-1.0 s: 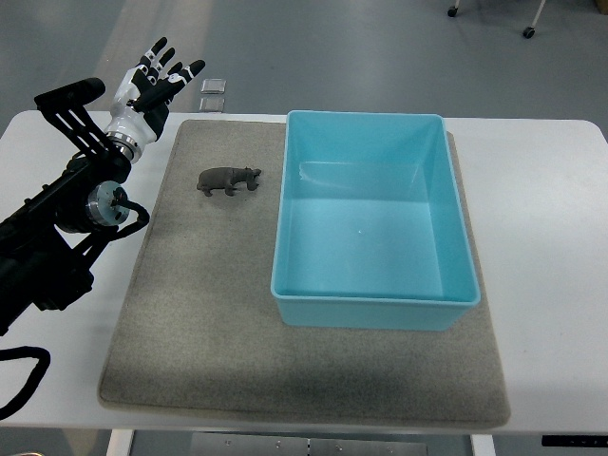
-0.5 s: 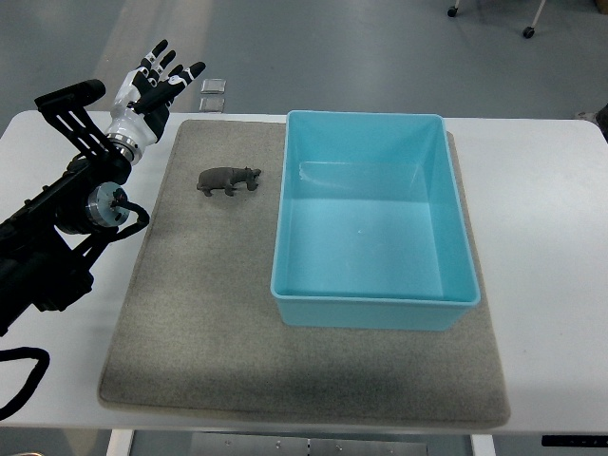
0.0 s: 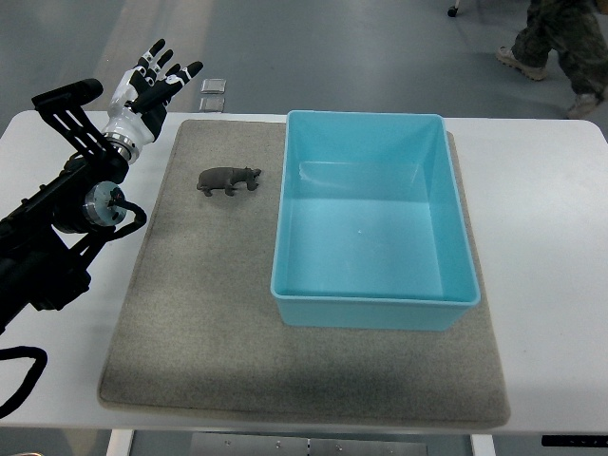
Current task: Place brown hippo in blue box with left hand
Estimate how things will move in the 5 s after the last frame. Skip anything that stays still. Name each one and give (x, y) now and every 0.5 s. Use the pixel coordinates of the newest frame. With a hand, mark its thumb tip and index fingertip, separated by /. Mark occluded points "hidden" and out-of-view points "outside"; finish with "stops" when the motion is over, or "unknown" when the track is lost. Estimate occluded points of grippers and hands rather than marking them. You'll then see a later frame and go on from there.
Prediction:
brown toy hippo: (229, 180) (229, 180) (229, 180) (229, 180) (229, 180) (229, 180) (229, 180) (229, 180) (229, 179) (235, 152) (242, 118)
left robot hand: (200, 64)/(162, 41) (219, 72)/(187, 36) (237, 80)/(211, 30) (229, 83)/(204, 26) (230, 126)/(229, 55) (217, 159)/(232, 91) (212, 180)/(237, 117) (216, 192)/(241, 141) (220, 189)/(238, 158) (225, 163)/(240, 137) (230, 130)/(246, 104)

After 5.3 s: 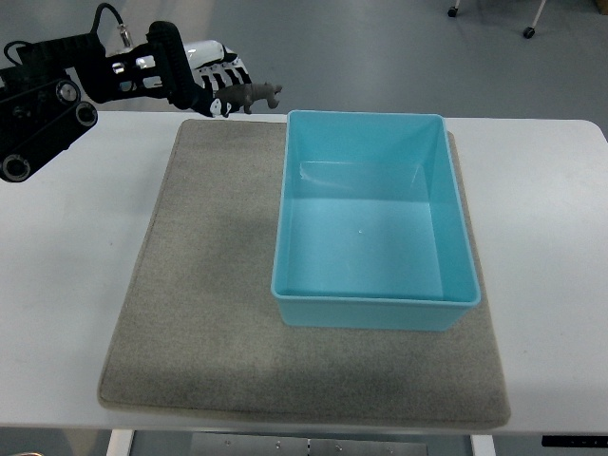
brown toy hippo: (247, 96) (343, 127) (391, 200) (385, 233) (378, 241) stops
left robot hand: (234, 109)/(249, 84) (327, 138)/(347, 113) (373, 207)/(397, 187) (369, 239)/(392, 222) (361, 248)/(388, 227) (362, 235)/(400, 191) (337, 168)/(361, 106) (263, 63)/(233, 19) (205, 49)/(162, 22) (184, 51)/(139, 31) (178, 51)/(135, 35)

